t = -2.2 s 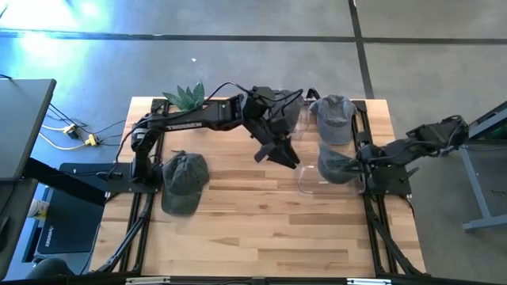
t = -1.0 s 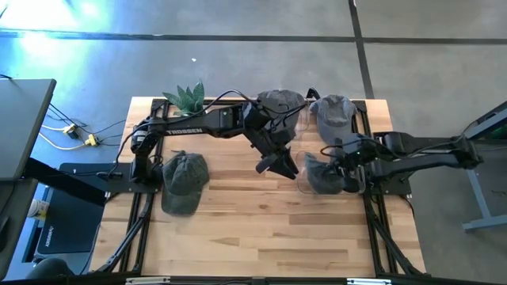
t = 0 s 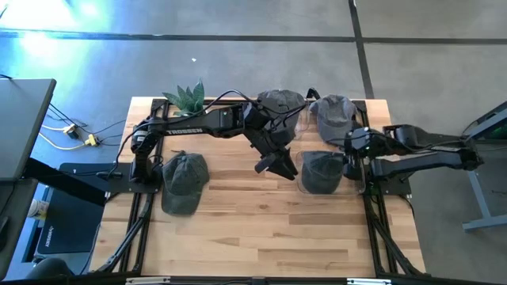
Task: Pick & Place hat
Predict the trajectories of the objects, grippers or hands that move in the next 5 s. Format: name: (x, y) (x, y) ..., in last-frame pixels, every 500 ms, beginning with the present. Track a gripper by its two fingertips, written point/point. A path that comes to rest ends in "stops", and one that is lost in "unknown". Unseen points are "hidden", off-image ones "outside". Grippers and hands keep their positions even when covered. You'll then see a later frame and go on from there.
robot's left gripper: (296, 176)/(294, 180) (297, 175)/(295, 180) (298, 174)/(295, 179) (298, 174)/(295, 179) (300, 176)/(299, 180) (299, 173)/(299, 178) (275, 163)/(274, 167) (271, 137)/(270, 141) (265, 117)/(265, 121) (268, 113)/(267, 116) (272, 109)/(272, 113)
robot's right gripper: (333, 159)/(334, 148) (329, 159)/(330, 148) (328, 171)/(326, 165) (334, 168)/(333, 165) (331, 167)/(329, 157) (327, 155)/(330, 145) (306, 144)/(309, 136) (305, 104)/(311, 96) (328, 86)/(337, 81) (333, 99)/(342, 95) (341, 108)/(346, 103)

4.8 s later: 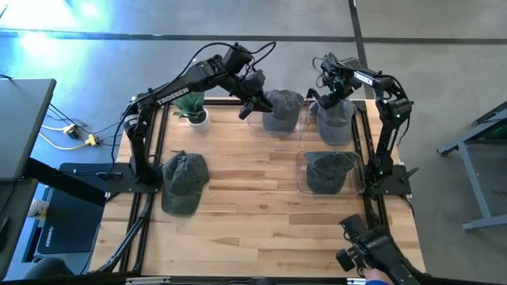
grey baseball cap: (334, 120) (334, 120) (334, 120) (334, 120) (334, 121) (333, 119) (332, 116) (318, 101) (305, 90) (309, 102) (286, 124)
robot's left gripper: (273, 108)/(272, 112) (272, 110)/(271, 113) (274, 117)/(272, 120) (274, 119)/(273, 122) (274, 120)/(272, 123) (273, 121)/(272, 124) (274, 120)/(273, 123) (288, 95)/(287, 100) (296, 65)/(296, 82) (302, 84)/(303, 98) (278, 111)/(276, 112)
robot's right gripper: (337, 105)/(344, 100) (344, 107)/(344, 107) (341, 103)/(345, 101) (342, 104)/(351, 99) (345, 107)/(353, 101) (345, 104)/(346, 102) (342, 95)/(343, 95) (340, 75)/(340, 75) (321, 70)/(321, 70) (316, 74)/(316, 74) (311, 107)/(311, 106)

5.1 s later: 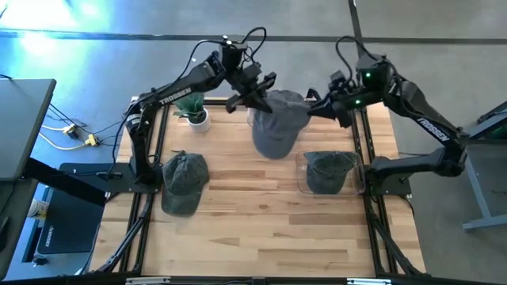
grey baseball cap: (280, 128) (265, 136) (286, 154) (288, 177) (292, 171) (292, 172) (283, 177) (285, 180) (298, 180) (303, 181) (305, 187)
robot's left gripper: (273, 111)/(272, 111) (265, 122)/(265, 122) (277, 139)/(277, 139) (283, 163)/(283, 163) (292, 155)/(292, 155) (283, 160)/(283, 160) (278, 170)/(278, 170) (279, 169)/(279, 169) (296, 160)/(291, 165) (303, 172)/(292, 182) (282, 186)/(277, 188)
robot's right gripper: (308, 113)/(307, 110) (297, 119)/(294, 105) (320, 153)/(304, 148) (324, 172)/(321, 171) (312, 174)/(301, 164) (335, 193)/(321, 185) (315, 180)/(304, 168) (315, 187)/(311, 183) (315, 182)/(315, 182) (314, 176)/(314, 176) (334, 180)/(334, 180)

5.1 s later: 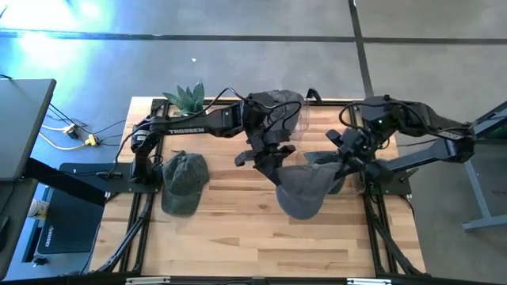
grey baseball cap: (306, 188) (287, 167) (284, 117) (280, 111) stops
robot's left gripper: (281, 186)/(279, 187) (280, 151)/(280, 151) (277, 110)/(276, 110) (275, 111)/(275, 111) (266, 105)/(266, 108) (265, 93)/(264, 100) (267, 87)/(268, 92) (280, 95)/(280, 102) (280, 105)/(278, 111) (271, 83)/(273, 89) (270, 89)/(272, 94)
robot's right gripper: (334, 180)/(334, 180) (305, 153)/(305, 153) (294, 109)/(294, 109) (289, 102)/(289, 101) (288, 105)/(288, 105) (293, 103)/(293, 103) (294, 103)/(298, 98) (289, 101)/(291, 93) (287, 109)/(287, 109) (288, 100)/(288, 100) (289, 88)/(292, 85)

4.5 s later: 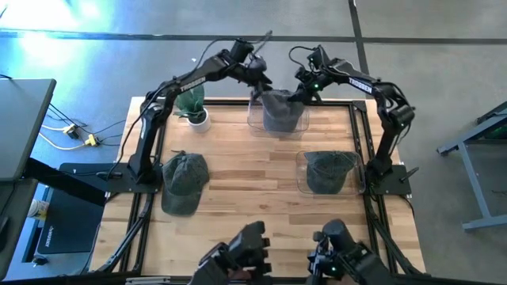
dark green baseball cap: (184, 183) (184, 183) (184, 183) (184, 183) (184, 183) (184, 183) (195, 189) (212, 197) (213, 197) (211, 205) (221, 199)
robot's left gripper: (271, 83)/(273, 89) (270, 89)/(272, 94) (263, 77)/(266, 83) (252, 104)/(255, 109) (227, 140)/(230, 146) (190, 158)/(195, 163) (184, 173)/(190, 176) (230, 172)/(231, 176) (227, 176)/(227, 186) (221, 185)/(220, 195) (222, 195)/(222, 196)
robot's right gripper: (288, 100)/(288, 100) (289, 88)/(292, 85) (290, 90)/(293, 86) (294, 101)/(298, 96) (284, 113)/(284, 107) (286, 132)/(286, 126) (272, 159)/(272, 153) (270, 172)/(270, 166) (269, 174)/(270, 168) (269, 175)/(270, 168) (273, 180)/(273, 173)

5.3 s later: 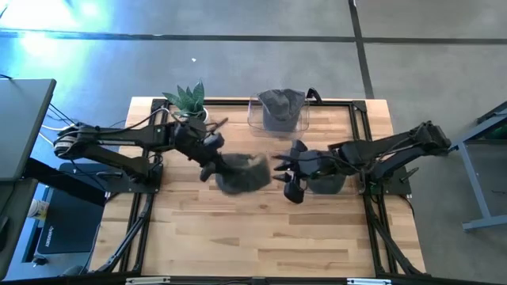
dark green baseball cap: (242, 173) (245, 173) (245, 175) (248, 185) (248, 187) (246, 186) (246, 188) (260, 187) (280, 191) (302, 200) (303, 199)
robot's left gripper: (233, 174)/(233, 174) (240, 167)/(240, 167) (241, 166)/(241, 166) (242, 165)/(242, 165) (239, 170)/(239, 170) (239, 170)/(239, 170) (240, 172)/(240, 172) (241, 167)/(240, 169) (272, 168)/(262, 179) (303, 179)/(287, 190) (292, 199)/(274, 202)
robot's right gripper: (274, 177)/(275, 170) (275, 177)/(274, 159) (265, 165)/(261, 150) (268, 184)/(259, 175) (274, 193)/(272, 192) (264, 177)/(256, 165) (269, 191)/(261, 185) (275, 186)/(275, 186) (284, 186)/(284, 186) (302, 189)/(302, 189) (318, 189)/(318, 189)

